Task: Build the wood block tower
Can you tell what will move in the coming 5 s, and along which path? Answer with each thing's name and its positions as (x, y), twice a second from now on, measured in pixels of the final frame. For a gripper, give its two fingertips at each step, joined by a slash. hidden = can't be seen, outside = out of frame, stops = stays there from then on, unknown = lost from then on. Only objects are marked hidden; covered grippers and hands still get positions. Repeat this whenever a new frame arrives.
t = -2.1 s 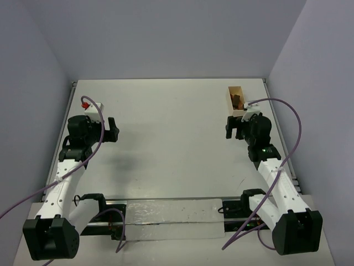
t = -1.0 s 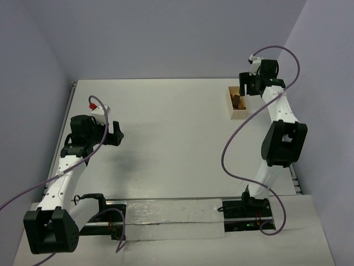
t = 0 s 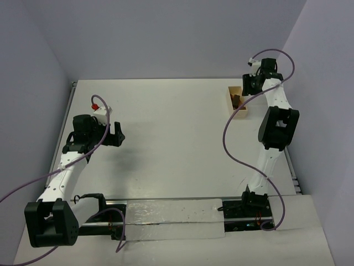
tan open box: (237, 103) (237, 103) (237, 103) (234, 105) (196, 120) (186, 130) (175, 139) (173, 136) (172, 132) (177, 124) (176, 121)
long reddish-brown block: (241, 105) (241, 105) (241, 105) (239, 106) hidden hidden hidden hidden hidden hidden (164, 145)
robot's left gripper: (108, 133)/(124, 137) (108, 134)/(124, 138) (108, 135)/(124, 138) (106, 134)/(123, 137) (96, 128)/(114, 128) (85, 129)/(104, 126) (82, 132)/(100, 128) stops
robot's right gripper: (243, 95)/(251, 94) (241, 98)/(248, 98) (240, 100)/(243, 100) (242, 101)/(242, 101) (201, 109)/(201, 109) (186, 123)/(186, 123) (171, 134)/(171, 134) (166, 132)/(166, 132) (164, 126)/(164, 126) (170, 119)/(170, 119) (168, 117)/(168, 117)

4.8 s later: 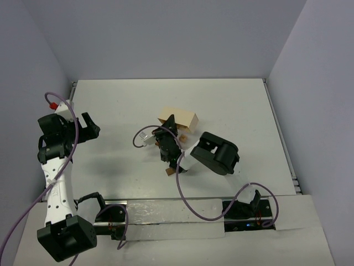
tan open box: (178, 120) (176, 119) (187, 110) (195, 119) (234, 112) (251, 109) (254, 111) stops
light wooden cube: (183, 138) (187, 146) hidden hidden (199, 151) stops
robot's left gripper: (81, 132)/(99, 128) (80, 133)/(98, 128) (81, 133)/(99, 128) (83, 132)/(100, 128) (89, 130)/(106, 130) (92, 130)/(109, 131) (93, 129)/(109, 128) (93, 128)/(109, 127) (94, 126)/(110, 128) (101, 130)/(115, 135) (102, 131)/(115, 135)
robot's right gripper: (171, 115)/(171, 115) (167, 115)/(167, 115) (183, 103)/(183, 103) (196, 102)/(196, 102) (236, 109)/(236, 109) (265, 102)/(265, 102) (261, 108)/(261, 108) (253, 111)/(266, 110) (242, 85)/(261, 78) (191, 144)/(197, 133) (173, 147)/(176, 142)

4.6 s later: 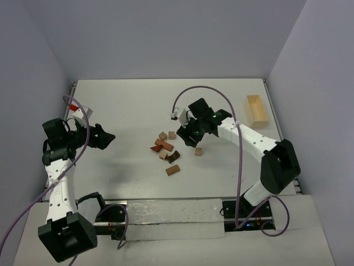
long reddish-brown block: (164, 145) hidden hidden (164, 145) (164, 144) (166, 142) (170, 138) (174, 138) (174, 137) (172, 137) (170, 137)
light wooden cube: (172, 135) hidden hidden hidden hidden hidden hidden hidden (183, 133) stops
robot's right gripper: (187, 144)/(192, 135) (172, 147)/(175, 142) (165, 150)/(167, 145) (163, 148)/(165, 142) (164, 149)/(167, 141) (165, 146)/(168, 142) (169, 140)/(174, 138) (174, 138)/(179, 138) (172, 139)/(178, 139) (169, 139)/(175, 139) (167, 140)/(172, 139)

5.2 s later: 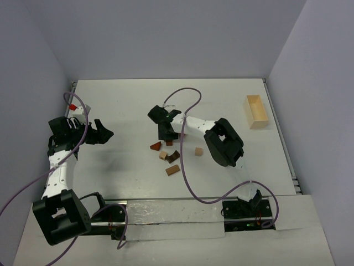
light wooden cube: hidden hidden hidden hidden hidden (179, 126) (179, 126) (179, 127) (181, 129) (183, 132) (184, 133)
robot's left gripper: (100, 132)/(113, 132) (100, 132)/(113, 132) (99, 131)/(113, 132) (100, 128)/(114, 131) (116, 130)/(129, 140) stops
robot's right gripper: (165, 140)/(173, 139) (156, 141)/(173, 140) (161, 140)/(178, 136) (160, 132)/(175, 122) (180, 142)/(191, 129) (177, 123)/(184, 116) (175, 124)/(181, 119) (175, 124)/(180, 121) (177, 129)/(180, 128) (178, 133)/(182, 131) (173, 126)/(184, 119)

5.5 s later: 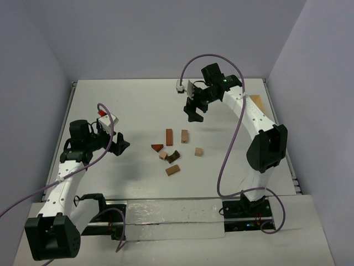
robot's right gripper: (189, 121)/(191, 104) (194, 139)/(193, 124) (187, 140)/(187, 125) (184, 144)/(183, 128) (183, 144)/(183, 131) (183, 143)/(183, 132) (176, 129)/(175, 117) (169, 139)/(167, 128) (170, 141)/(168, 130) stops

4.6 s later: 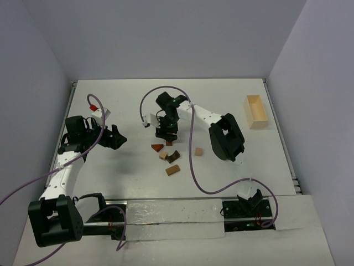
robot's left gripper: (113, 133)/(126, 138) (113, 133)/(126, 138) (113, 133)/(126, 138) (113, 133)/(126, 138) (113, 132)/(126, 138) (113, 129)/(126, 139) (131, 140)/(138, 152) (145, 148)/(146, 159) (166, 169)/(165, 179) (170, 166)/(172, 174) (172, 164)/(175, 172)
robot's right gripper: (169, 142)/(168, 132) (168, 142)/(167, 132) (168, 142)/(167, 132) (168, 145)/(166, 130) (164, 136)/(163, 120) (179, 124)/(185, 104) (190, 146)/(199, 132) (192, 142)/(202, 130) (196, 140)/(208, 129) stops

